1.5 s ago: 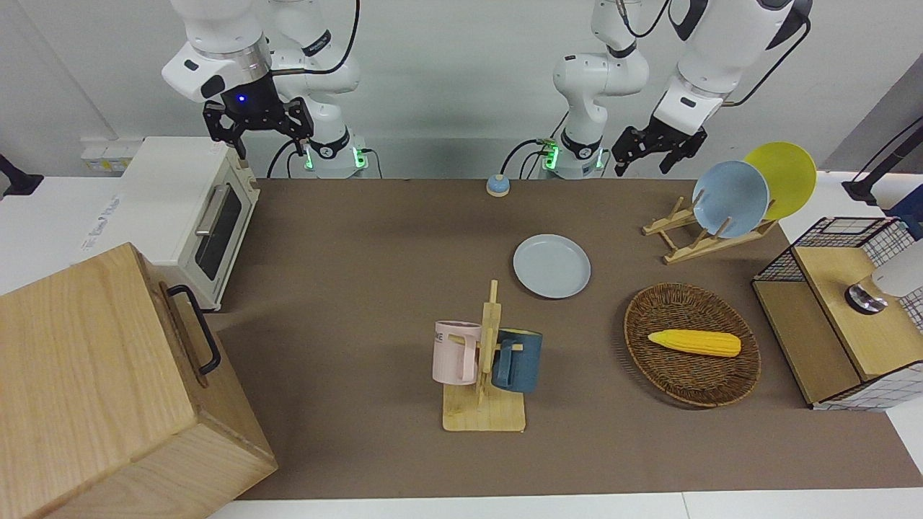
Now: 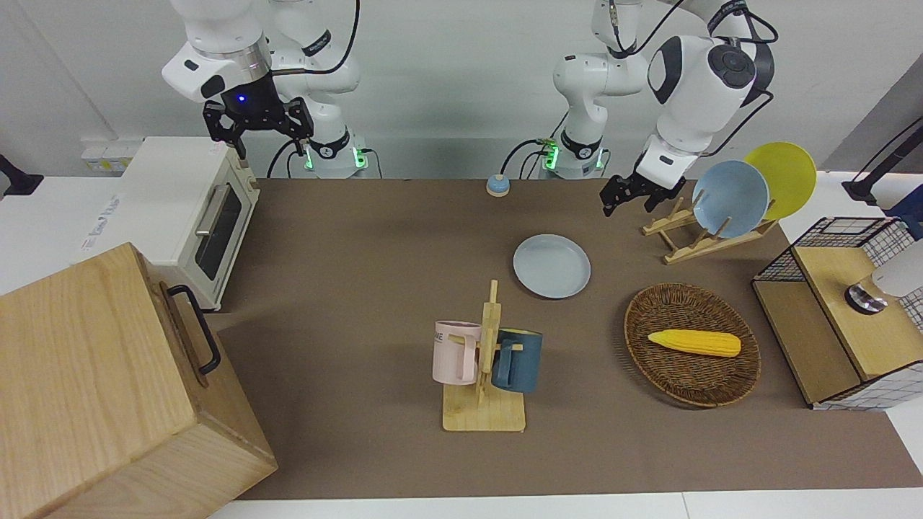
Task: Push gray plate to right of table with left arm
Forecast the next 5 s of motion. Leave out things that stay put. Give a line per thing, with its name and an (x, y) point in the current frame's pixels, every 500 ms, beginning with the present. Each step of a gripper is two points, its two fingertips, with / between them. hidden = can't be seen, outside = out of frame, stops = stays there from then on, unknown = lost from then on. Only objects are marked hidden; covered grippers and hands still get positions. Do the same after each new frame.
gray plate: (551, 265) (551, 265) (551, 265) (551, 265) (551, 265) (550, 265) (543, 266) (535, 266) (517, 265) (477, 262) (451, 258)
right gripper: (607, 215)/(649, 211) (604, 222)/(645, 217) (602, 230)/(641, 224) (593, 242)/(629, 238) (582, 257)/(615, 252) (578, 262)/(605, 260) (570, 261)/(590, 261) (563, 259)/(576, 262) (544, 255)/(553, 260) (503, 248)/(512, 254) (477, 243)/(485, 249)

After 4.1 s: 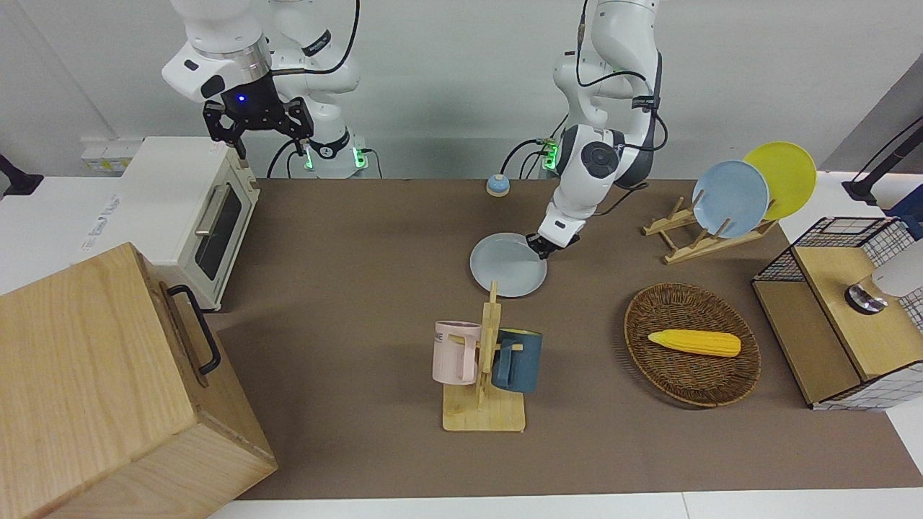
gray plate: (508, 264) (467, 261) (445, 257) (425, 255) (412, 255) (404, 254) stops
right gripper: (535, 254)/(544, 258) (493, 246)/(502, 252) (471, 242)/(479, 248) (452, 239)/(460, 245) (438, 242)/(451, 244) (428, 250)/(452, 245) (456, 248)/(491, 244) (545, 234)/(586, 231) (608, 213)/(651, 209) (633, 184)/(678, 179) (639, 172)/(685, 166)

